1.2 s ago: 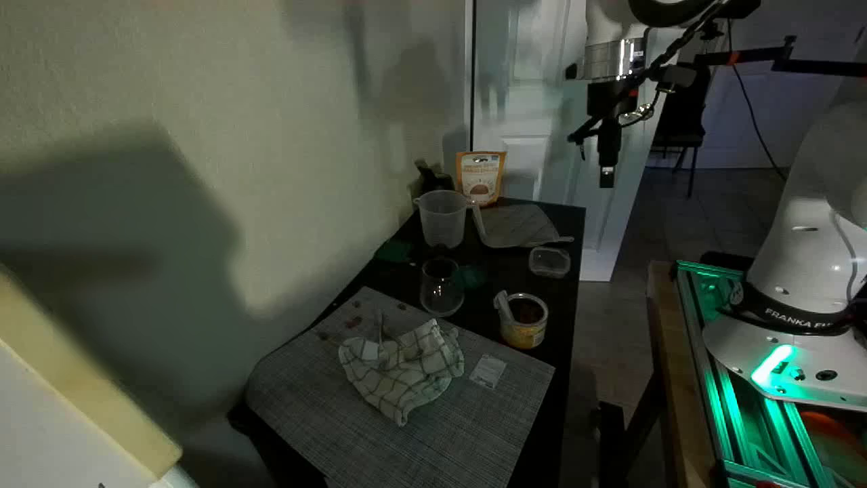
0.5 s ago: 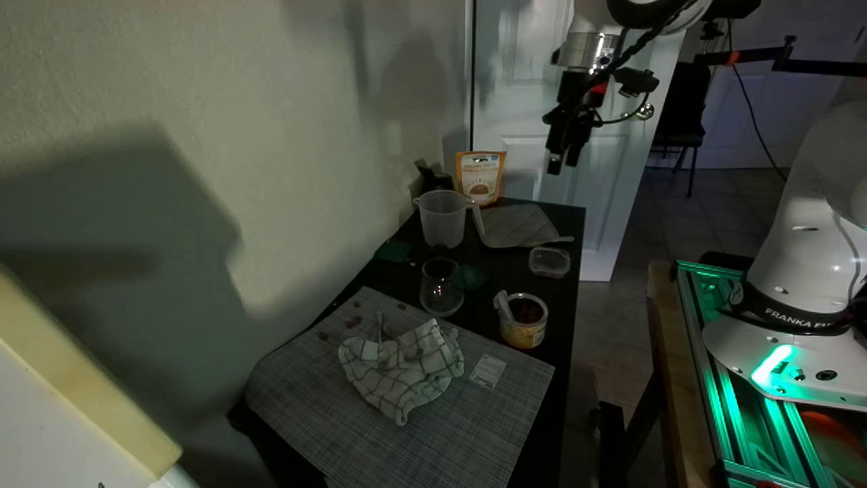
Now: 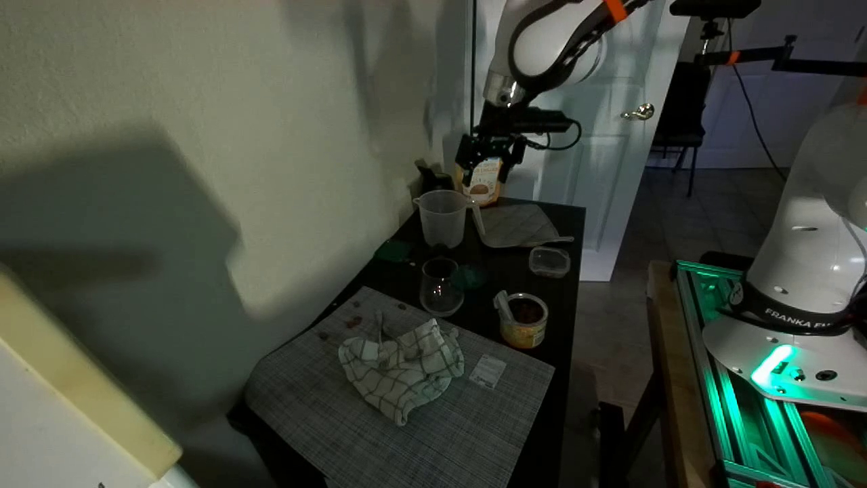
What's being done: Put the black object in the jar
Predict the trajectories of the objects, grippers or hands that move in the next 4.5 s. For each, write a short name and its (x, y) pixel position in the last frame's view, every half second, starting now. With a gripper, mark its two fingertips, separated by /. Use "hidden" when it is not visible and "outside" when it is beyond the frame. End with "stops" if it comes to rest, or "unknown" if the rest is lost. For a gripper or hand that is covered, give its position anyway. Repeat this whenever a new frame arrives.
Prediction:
small black object: (438, 252) (438, 252) (438, 252) (438, 252) (437, 252) (434, 246) (428, 214) (426, 185) (445, 184) (447, 215)
gripper: (501, 180)/(469, 184) (489, 202)/(455, 206) (479, 224)/(445, 229) (464, 240)/(432, 247) (454, 250)/(422, 257) (445, 258)/(428, 262) (421, 249)/(404, 252) (436, 180)/(419, 179) (459, 173)/(443, 171) (468, 179)/(436, 176)

